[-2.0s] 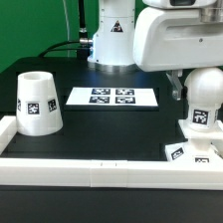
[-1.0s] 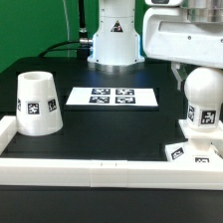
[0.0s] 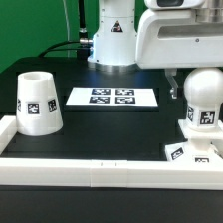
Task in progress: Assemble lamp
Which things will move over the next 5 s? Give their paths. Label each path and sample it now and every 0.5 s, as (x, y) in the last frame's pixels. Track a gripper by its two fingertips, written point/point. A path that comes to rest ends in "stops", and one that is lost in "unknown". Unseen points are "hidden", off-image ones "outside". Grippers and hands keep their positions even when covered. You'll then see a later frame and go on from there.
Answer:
white lamp bulb: (203, 98) (203, 98) (203, 98) (203, 98) (203, 98) (203, 98) (205, 98) (205, 96) (200, 94) (194, 93) (188, 90)
white lamp base: (199, 148) (199, 148) (198, 148) (198, 148) (198, 148) (198, 148) (198, 147) (197, 146) (191, 144) (186, 142) (183, 141)
gripper: (183, 97)/outside (193, 100)/outside (199, 102)/(216, 90) (213, 105)/(200, 90) (213, 104)/(198, 91) (203, 103)/(203, 91) (196, 102)/(212, 92) (190, 99)/(221, 94) (180, 96)/(220, 95) (173, 95)/(216, 96) (166, 80)/(213, 79)

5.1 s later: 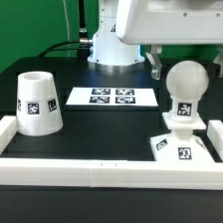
white lamp bulb: (186, 90) (181, 89) (179, 89) stops
white lamp base: (183, 141) (178, 140) (176, 139) stops
white lamp shade: (38, 104) (38, 104) (38, 104) (38, 104) (38, 104) (38, 104) (38, 104) (38, 104) (50, 99) (64, 93) (78, 86)
gripper: (162, 77)/(206, 75) (160, 77)/(203, 75) (133, 36)/(173, 33) (98, 40)/(137, 36) (65, 49)/(102, 45) (60, 53)/(97, 48) (37, 68)/(71, 62) (37, 81)/(70, 74) (51, 81)/(57, 80) (53, 80)/(55, 80) (99, 60)/(101, 59)

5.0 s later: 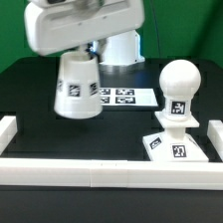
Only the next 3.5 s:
white lamp bulb: (179, 89) (179, 89) (179, 89) (186, 90) (184, 90) (184, 91) stops
white lamp base: (176, 139) (176, 139) (176, 139) (182, 141) (180, 141) (180, 143) stops
white lamp shade: (78, 86) (101, 71) (124, 56) (168, 20) (181, 41) (182, 73) (183, 94) (182, 99)
gripper: (99, 60)/(101, 59) (124, 43)/(127, 43) (145, 28)/(148, 27) outside (205, 14)/(208, 13) (209, 50)/(212, 49) (192, 53)/(207, 48) (178, 36)/(216, 29)

